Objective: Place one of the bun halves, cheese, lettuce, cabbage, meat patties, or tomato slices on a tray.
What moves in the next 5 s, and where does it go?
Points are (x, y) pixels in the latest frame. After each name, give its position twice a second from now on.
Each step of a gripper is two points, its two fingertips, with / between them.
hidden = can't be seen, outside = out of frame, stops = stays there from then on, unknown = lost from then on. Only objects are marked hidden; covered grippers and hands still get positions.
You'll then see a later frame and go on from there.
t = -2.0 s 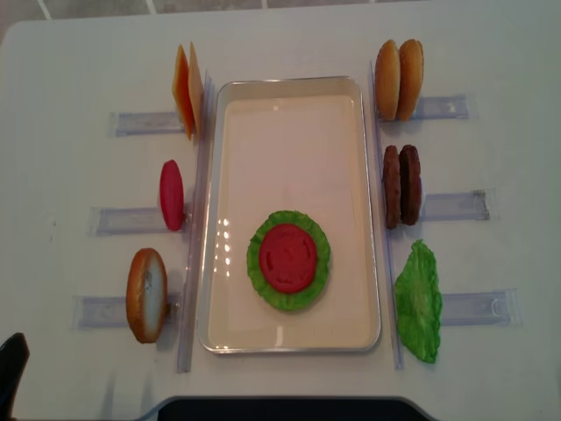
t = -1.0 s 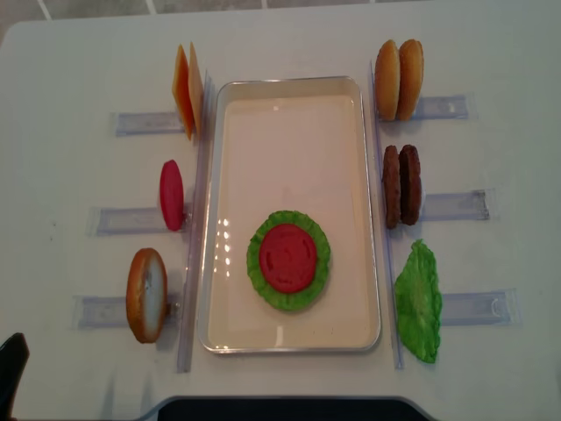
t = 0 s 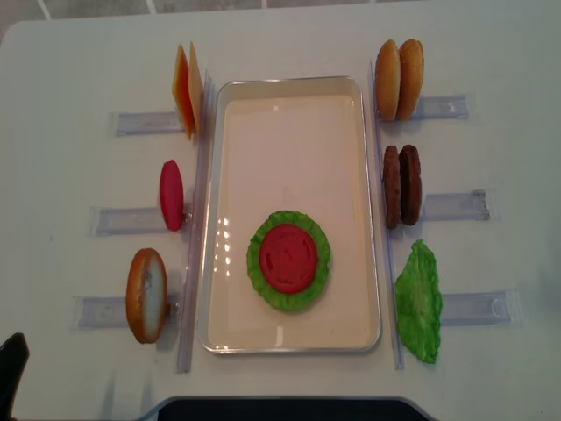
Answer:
right gripper: outside outside (550, 181)/(559, 175) (484, 185)/(514, 172) (418, 172)/(459, 155) (385, 165)/(429, 151) (373, 171)/(420, 161) (372, 170)/(420, 161) (366, 173)/(412, 166) (363, 182)/(407, 175) (360, 181)/(405, 175)

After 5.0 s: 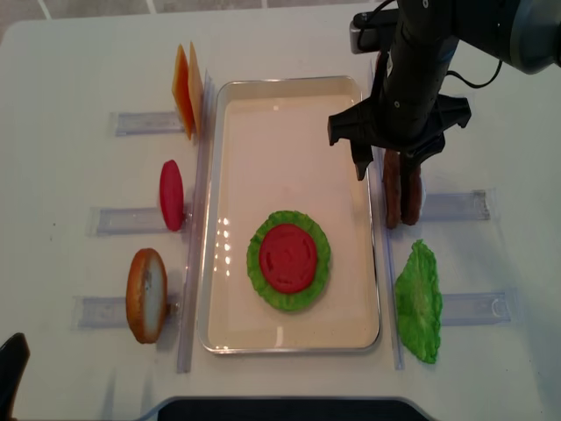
brown meat patty: (392, 187) (392, 187) (392, 187) (392, 187) (391, 187) (392, 187) (394, 186) (392, 177) (394, 149) (409, 116) (427, 98)
right gripper: (360, 181)/(405, 175) (359, 185)/(404, 180) (362, 184)/(405, 179) (365, 186)/(406, 181) (367, 190)/(406, 185) (376, 190)/(404, 185) (386, 185)/(405, 182) (388, 173)/(405, 170) (392, 144)/(408, 140) (408, 110)/(423, 106) (426, 90)/(441, 86)

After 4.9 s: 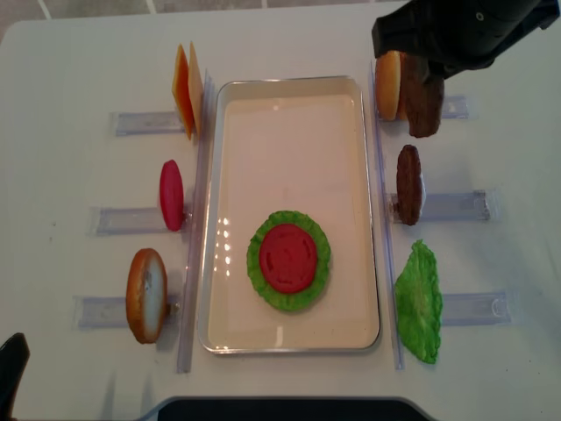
brown meat patty: (422, 89) (455, 149) (489, 209) (472, 242) (387, 227) (348, 217) (309, 206) (292, 219) (282, 240) (274, 256) (273, 255)
right gripper: (422, 82)/(437, 77) (446, 132)/(462, 134) (471, 182)/(488, 191) (463, 212)/(478, 227) (393, 217)/(404, 225) (355, 205)/(365, 214) (318, 194)/(326, 204) (300, 206)/(309, 216) (289, 226)/(298, 235) (279, 242)/(290, 250) (279, 240)/(289, 248)

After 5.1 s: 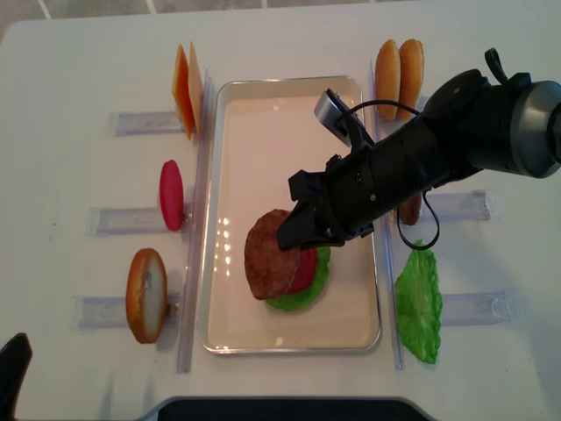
brown meat patty: (273, 254) (273, 254) (275, 249) (278, 255) (277, 255) (282, 241) (282, 241) (284, 248) stops
right gripper: (279, 239)/(289, 248) (279, 239)/(289, 248) (281, 234)/(292, 243) (283, 240)/(294, 248) (282, 240)/(293, 249) (290, 227)/(300, 236) (290, 227)/(300, 236) (291, 234)/(301, 243) (290, 232)/(301, 241) (292, 233)/(302, 242) (290, 234)/(304, 245)

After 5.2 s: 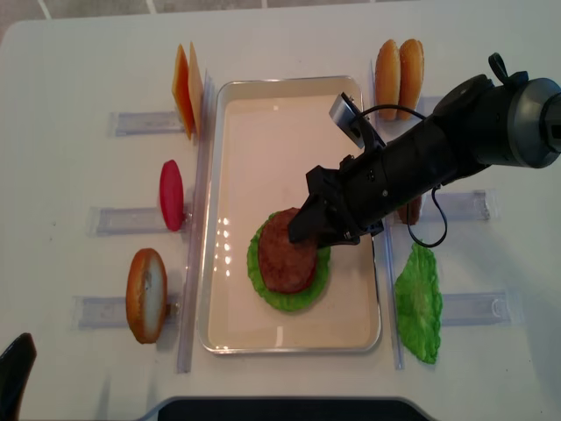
right gripper: (289, 233)/(305, 246) (281, 227)/(310, 243) (295, 219)/(323, 221) (349, 191)/(377, 197) (440, 125)/(465, 139) (481, 103)/(501, 110) (506, 90)/(522, 93) outside outside outside outside

